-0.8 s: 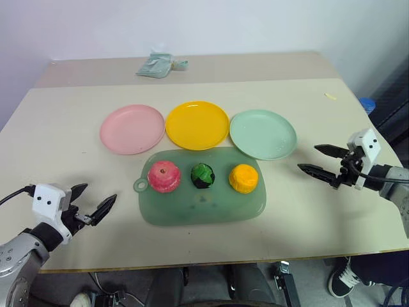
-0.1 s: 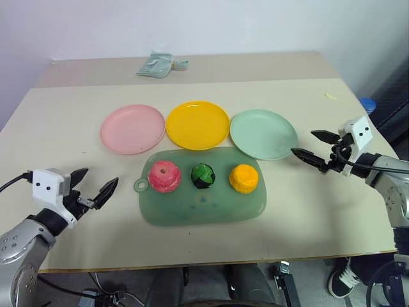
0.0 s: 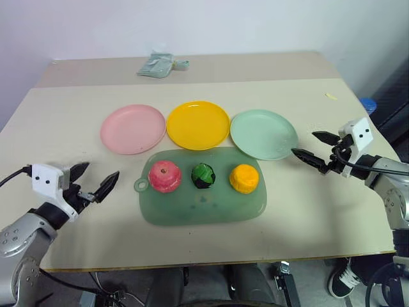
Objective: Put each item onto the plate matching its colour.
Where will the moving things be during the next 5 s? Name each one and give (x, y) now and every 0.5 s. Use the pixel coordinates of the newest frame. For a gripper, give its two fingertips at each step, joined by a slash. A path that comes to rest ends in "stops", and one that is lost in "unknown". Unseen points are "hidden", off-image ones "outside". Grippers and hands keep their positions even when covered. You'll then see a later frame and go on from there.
pink round cake: (164, 176) (164, 176) (166, 174) (136, 137) (126, 123) stops
green and black round item: (203, 176) (203, 176) (203, 176) (203, 176) (203, 176) (203, 176) (203, 175) (229, 145) (254, 131) (258, 135) (258, 135)
yellow round cake: (244, 178) (244, 178) (244, 178) (244, 178) (244, 178) (244, 178) (244, 178) (244, 178) (244, 178) (243, 176) (240, 168)
left gripper: (89, 162)/(120, 171) (127, 138)/(150, 151) (162, 160)/(174, 185) (130, 129)/(147, 141) (106, 116)/(129, 127) (126, 151)/(146, 172) (149, 184)/(164, 212) (153, 187)/(168, 216) (156, 184)/(171, 213) (158, 181)/(173, 210) (155, 179)/(171, 207)
right gripper: (312, 133)/(291, 149) (301, 145)/(283, 165) (284, 159)/(268, 183) (258, 157)/(245, 186) (243, 155)/(229, 184) (233, 155)/(220, 184) (214, 158)/(202, 183) (229, 135)/(219, 149) (253, 127)/(241, 144) (247, 146)/(236, 168) (229, 131)/(216, 153)

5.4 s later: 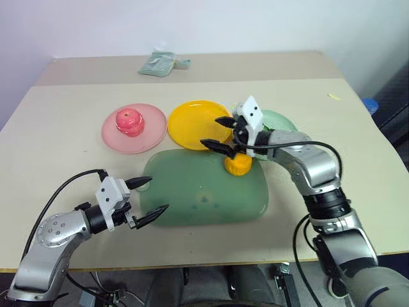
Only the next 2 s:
yellow round cake: (238, 162) (235, 158) (225, 141) (206, 135) (194, 131)
left gripper: (153, 178)/(169, 205) (154, 180)/(170, 206) (149, 181)/(167, 206) (125, 171)/(148, 192) (110, 165)/(137, 183)
right gripper: (215, 120)/(200, 141) (233, 136)/(219, 158) (237, 129)/(223, 151) (248, 126)/(233, 147) (254, 123)/(239, 145)

